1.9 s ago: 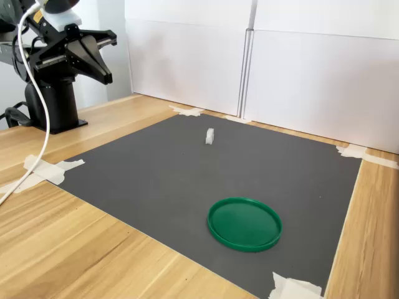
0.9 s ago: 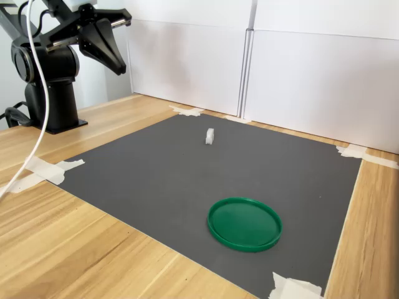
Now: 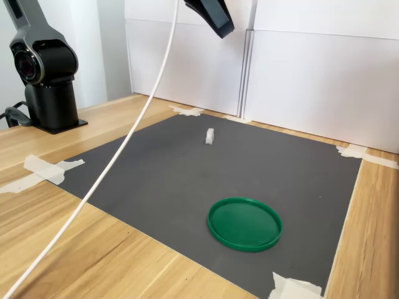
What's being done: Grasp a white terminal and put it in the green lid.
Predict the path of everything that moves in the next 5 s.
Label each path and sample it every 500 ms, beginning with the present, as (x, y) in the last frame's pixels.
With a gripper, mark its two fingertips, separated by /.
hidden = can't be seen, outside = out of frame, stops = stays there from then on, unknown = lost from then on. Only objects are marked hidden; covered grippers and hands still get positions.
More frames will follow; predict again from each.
white terminal: (209, 136) (209, 136) (209, 136) (209, 136) (209, 136) (209, 136) (209, 136) (206, 135) (218, 113) (237, 130) (245, 167)
gripper: (229, 37)/(229, 37) (218, 57)/(218, 57) (199, 85)/(203, 85) (193, 93)/(218, 93) (196, 107)/(222, 112) (197, 126)/(224, 133) (197, 131)/(222, 140) (205, 135)/(209, 136) (208, 119)/(211, 121) (236, 115)/(239, 117) (249, 176)/(251, 180)

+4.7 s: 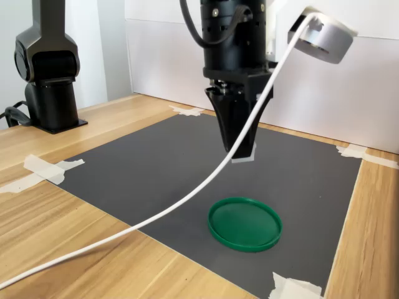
white terminal: (243, 151) (246, 177) (250, 203) (248, 223) (239, 233) (239, 233) (239, 233) (239, 233) (240, 232) (245, 210) (250, 200)
gripper: (235, 148)/(237, 151) (242, 197)/(244, 202) (236, 207)/(240, 216) (253, 156)/(267, 178) (254, 120)/(262, 130) (233, 136)/(233, 137) (208, 189)/(238, 210) (223, 209)/(265, 232) (227, 225)/(250, 242) (232, 203)/(255, 218) (237, 194)/(259, 208)

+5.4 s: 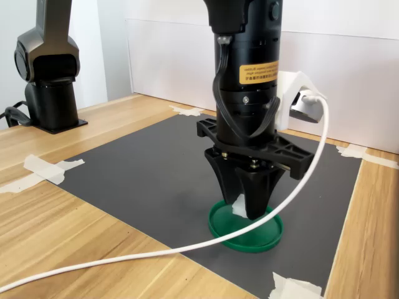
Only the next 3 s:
gripper: (233, 199)/(255, 214) (230, 197)/(258, 216) (278, 151)/(287, 155) outside outside outside (112, 68)/(112, 68)

